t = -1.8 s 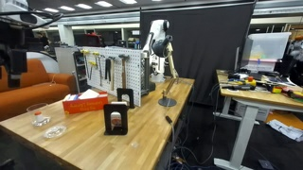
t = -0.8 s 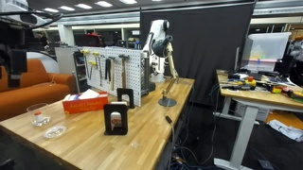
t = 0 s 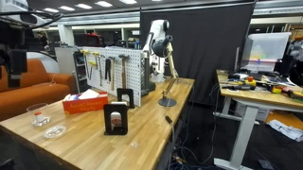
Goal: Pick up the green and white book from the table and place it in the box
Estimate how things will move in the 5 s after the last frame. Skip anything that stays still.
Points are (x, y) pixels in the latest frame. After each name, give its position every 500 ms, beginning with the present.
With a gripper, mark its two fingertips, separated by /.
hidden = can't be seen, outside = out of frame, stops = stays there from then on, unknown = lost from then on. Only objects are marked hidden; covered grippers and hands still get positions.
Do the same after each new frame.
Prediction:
gripper: (15, 87)/outside (15, 87)/outside (15, 87)/outside (15, 87)/outside (15, 87)/outside (15, 87)/outside (22, 86)/(4, 80) (56, 88)/(37, 88) (57, 87)/(38, 87) (69, 86)/(52, 86) (83, 92)/(69, 90)

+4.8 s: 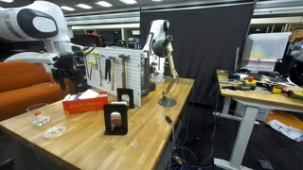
green and white book: (119, 109) (119, 109) (119, 109) (119, 109) (119, 109) (119, 109) (119, 109) (119, 109) (119, 107) (114, 97) (108, 89)
gripper: (79, 91)/(65, 89) (83, 91)/(69, 90) (85, 92)/(74, 88) (99, 97)/(89, 93) (99, 97)/(89, 93) (100, 103)/(92, 97) (115, 107)/(111, 101) (117, 109)/(114, 103) (116, 108)/(115, 106) (114, 101)/(113, 100) (105, 85)/(104, 85)

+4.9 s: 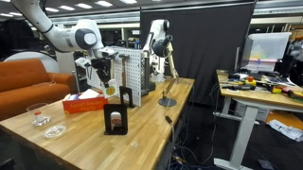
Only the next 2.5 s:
green and white book: (110, 89) (99, 87) (95, 84) (95, 85) (96, 90) (96, 94)
gripper: (107, 87)/(106, 87) (95, 83)/(93, 83) (93, 81)/(92, 81) (93, 85)/(91, 86) (94, 90)/(92, 91) (95, 90)/(90, 91)

